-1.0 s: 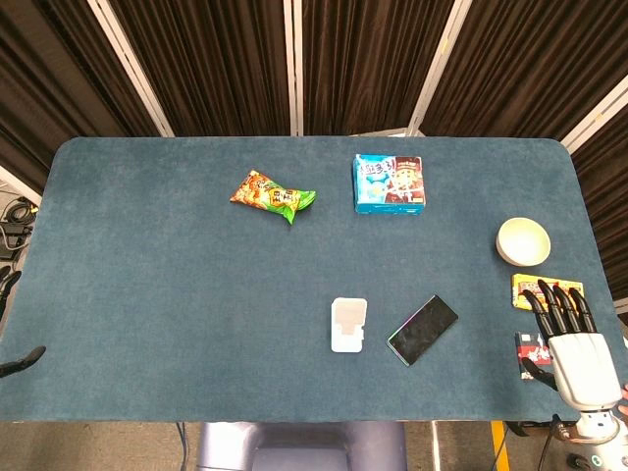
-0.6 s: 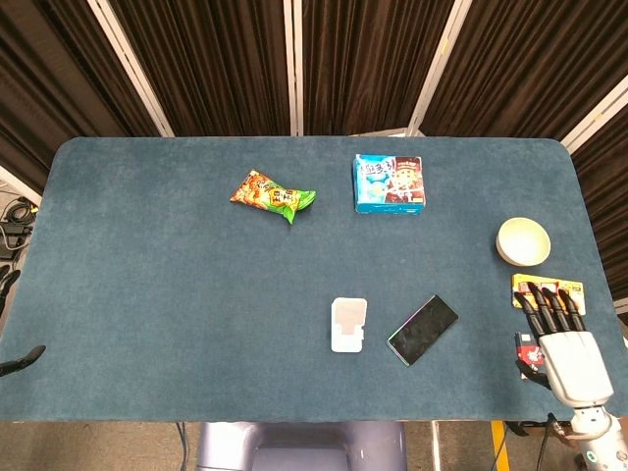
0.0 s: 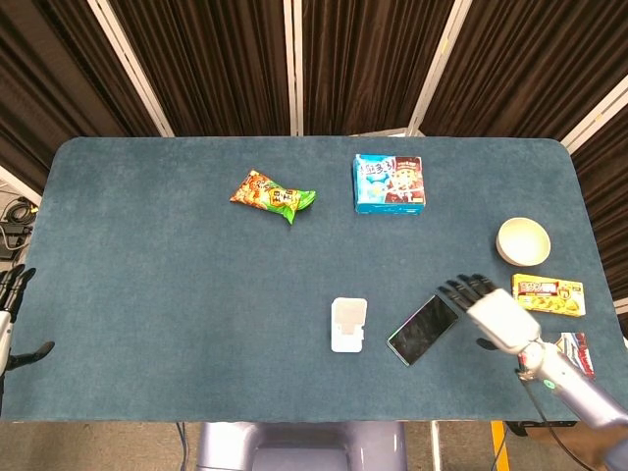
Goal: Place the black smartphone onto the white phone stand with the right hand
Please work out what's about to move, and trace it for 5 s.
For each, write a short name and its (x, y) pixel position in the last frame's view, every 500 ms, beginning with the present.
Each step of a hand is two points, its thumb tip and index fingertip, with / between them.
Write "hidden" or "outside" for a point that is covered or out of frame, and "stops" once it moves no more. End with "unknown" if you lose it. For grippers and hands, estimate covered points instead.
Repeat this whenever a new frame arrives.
black smartphone: (423, 330) (423, 330) (423, 330) (426, 319) (423, 297) (400, 289) (372, 292) (360, 298) (358, 302) stops
right robot hand: (478, 340)/(440, 287) (427, 347)/(397, 312) (426, 345)/(403, 313) (435, 331)/(409, 309) (442, 301)/(403, 292) (424, 286)/(376, 288) (394, 286)/(350, 280) (382, 290)/(339, 282) (379, 294)/(337, 286) (378, 290)/(334, 282) (376, 291)/(325, 287)

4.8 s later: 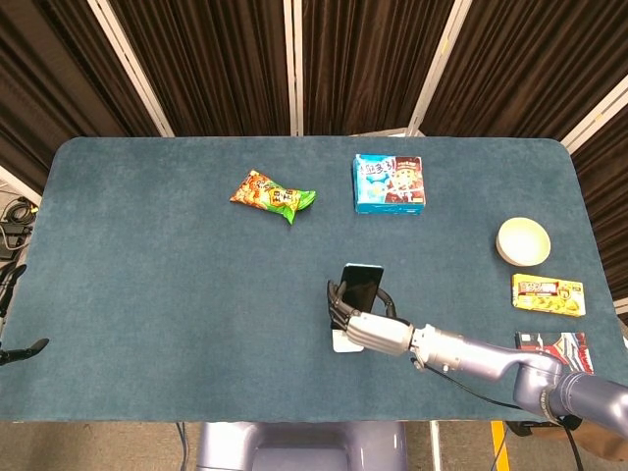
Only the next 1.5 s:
black smartphone: (357, 298) (352, 304) (344, 307) (346, 307)
right robot hand: (378, 289)/(331, 282) (374, 293)/(318, 292) (368, 297)/(308, 301) (376, 291)/(316, 292)

